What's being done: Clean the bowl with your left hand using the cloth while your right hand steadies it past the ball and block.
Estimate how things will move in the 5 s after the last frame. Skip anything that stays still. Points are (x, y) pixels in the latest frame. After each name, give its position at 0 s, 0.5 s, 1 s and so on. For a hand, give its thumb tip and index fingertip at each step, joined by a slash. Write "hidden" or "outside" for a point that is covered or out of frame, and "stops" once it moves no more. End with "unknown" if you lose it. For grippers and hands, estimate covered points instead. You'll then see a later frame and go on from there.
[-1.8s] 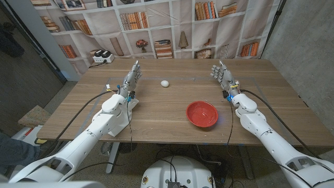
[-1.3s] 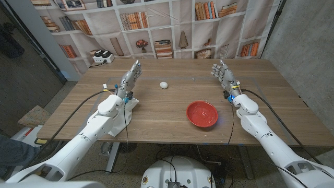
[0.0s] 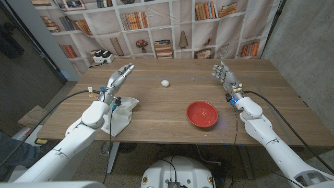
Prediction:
left robot hand: (134, 66)/(131, 64) (132, 69)/(128, 64) (132, 74)/(125, 66) (132, 80)/(123, 69) (133, 84)/(122, 72) (132, 90)/(121, 75) (130, 97)/(120, 79) (128, 100)/(120, 84) (128, 103)/(121, 86) (128, 106)/(123, 88) (128, 109)/(125, 92)
right robot hand: (222, 62)/(214, 66) (220, 61)/(213, 64) (219, 60)/(213, 64) (220, 58)/(214, 62) (221, 55)/(215, 60) stops

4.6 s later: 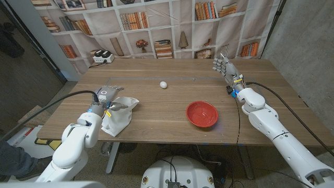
white cloth: (120, 115) (120, 115) (120, 115) (119, 116) (120, 116) (121, 114) (125, 107) (131, 102) (140, 99) (148, 99) (151, 99)
left robot hand: (128, 107)/(123, 89) (128, 109)/(125, 93) (128, 112)/(126, 97) (128, 113)/(127, 101) (127, 111)/(128, 101) (126, 108)/(129, 100) (128, 99)/(131, 91) (133, 93)/(136, 84) (140, 90)/(142, 80) (147, 89)/(149, 79) (151, 88)/(153, 79)
right robot hand: (221, 53)/(215, 60) (220, 54)/(214, 60) (220, 55)/(214, 61) (220, 55)/(215, 61) (221, 55)/(216, 61) (223, 55)/(217, 61) (225, 56)/(219, 61) (226, 60)/(218, 64) (227, 67)/(220, 67) (227, 77)/(225, 71) (223, 89)/(224, 78)

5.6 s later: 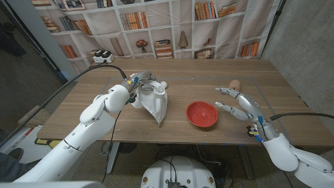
white cloth: (152, 100) (154, 99) (154, 98) (154, 98) (154, 99) (155, 99) (155, 98) (156, 98) (156, 98) (159, 94) (171, 89)
left robot hand: (153, 88)/(156, 79) (155, 87)/(157, 78) (154, 86)/(156, 77) (153, 87)/(156, 78) (153, 87)/(155, 78) (153, 87)/(155, 78) (154, 87)/(156, 78) (154, 86)/(157, 77) (154, 86)/(157, 77) (157, 83)/(160, 74) (168, 77)/(174, 70)
right robot hand: (216, 103)/(216, 89) (208, 117)/(207, 100) (202, 130)/(201, 111) (202, 134)/(200, 119) (202, 136)/(200, 122) (202, 136)/(199, 123) (204, 135)/(201, 123) (206, 133)/(204, 124) (206, 130)/(204, 124) (204, 128)/(202, 124) (201, 128)/(199, 123)

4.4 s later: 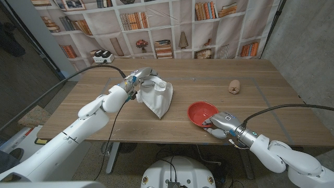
white cloth: (157, 95) (169, 90) (180, 88) (186, 92) (190, 96) (192, 101) (192, 104) stops
left robot hand: (154, 84)/(158, 75) (166, 78)/(171, 71) (177, 74)/(185, 69) (185, 79)/(193, 74) (191, 85)/(200, 81) (194, 92)/(204, 90) (193, 99)/(203, 98) (195, 102)/(204, 100) (194, 105)/(204, 102) (194, 108)/(204, 106) (194, 109)/(203, 108)
right robot hand: (204, 128)/(202, 124) (201, 128)/(200, 123) (200, 128)/(198, 123) (199, 128)/(198, 123) (199, 127)/(197, 122) stops

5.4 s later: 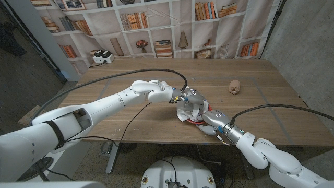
white cloth: (192, 107) (193, 107) (196, 104) (198, 103) (196, 103) (194, 103) (192, 103) (190, 103) (197, 100) (195, 101) (190, 101)
red bowl: (197, 111) (198, 110) (200, 109) (202, 108) (201, 108) (200, 108) (200, 107) (199, 107) (202, 105) (201, 105) (199, 105)
left robot hand: (194, 109)/(202, 108) (195, 110)/(204, 108) (199, 111)/(207, 107) (201, 110)/(209, 105) (198, 107)/(207, 104) (196, 107)/(204, 103) (194, 108)/(202, 104) (192, 109)/(200, 105) (198, 106)/(206, 102) (196, 106)/(204, 102) (190, 105)/(198, 102)
right robot hand: (197, 125)/(196, 120) (198, 124)/(196, 119) (200, 123)/(199, 117) (201, 123)/(200, 117) (201, 122)/(199, 116) (200, 122)/(199, 116) stops

